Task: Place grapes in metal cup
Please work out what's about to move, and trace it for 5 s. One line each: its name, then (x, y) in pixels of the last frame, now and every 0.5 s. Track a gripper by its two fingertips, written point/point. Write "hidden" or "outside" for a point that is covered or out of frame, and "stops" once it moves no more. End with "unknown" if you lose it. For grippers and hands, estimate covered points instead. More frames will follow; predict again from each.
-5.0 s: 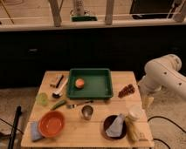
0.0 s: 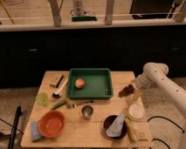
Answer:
bunch of red grapes: (127, 91) (127, 91) (127, 91) (127, 91) (126, 91) (125, 91) (124, 90) (122, 90) (121, 90) (120, 89) (118, 89)
robot's right gripper: (135, 99)/(132, 83) (135, 100)/(132, 85) (132, 100)/(129, 84) (130, 99)/(127, 87) (128, 96)/(127, 92) (128, 93)/(128, 93) (130, 90)/(129, 89) (129, 89)/(129, 88) (128, 88)/(127, 87) (124, 88)/(124, 87) (120, 89)/(119, 88)

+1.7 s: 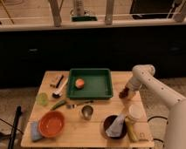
bunch of red grapes: (127, 91) (126, 91) (124, 91) (123, 90) (122, 90) (120, 90) (119, 89) (117, 90) (113, 92) (109, 94) (105, 97)
robot's right gripper: (129, 98)/(126, 89) (128, 94)/(127, 93) (129, 92)/(128, 91) (130, 89)/(130, 88) (129, 89)/(129, 87) (126, 88)/(126, 87) (122, 88)/(122, 87) (118, 89)/(118, 88) (116, 91)/(115, 90) (112, 93)/(111, 92) (107, 95)/(106, 94)

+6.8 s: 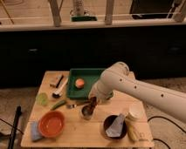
bunch of red grapes: (92, 105) (91, 106) (90, 107) (88, 108) (87, 109) (86, 110) (86, 110) (86, 110) (87, 112) stops
robot's right gripper: (93, 101)/(92, 100) (92, 102)/(91, 102) (91, 104)/(90, 103) (88, 105)/(87, 104) (86, 108)/(85, 107) (86, 109)/(85, 108) (87, 111)/(83, 108) (92, 113)/(78, 105) (95, 114)/(76, 103) (96, 113)/(77, 103) (96, 112)/(77, 102)

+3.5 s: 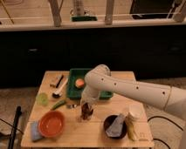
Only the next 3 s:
robot's right gripper: (92, 113)/(78, 105) (95, 114)/(76, 103) (96, 113)/(77, 103) (96, 112)/(77, 102) stops

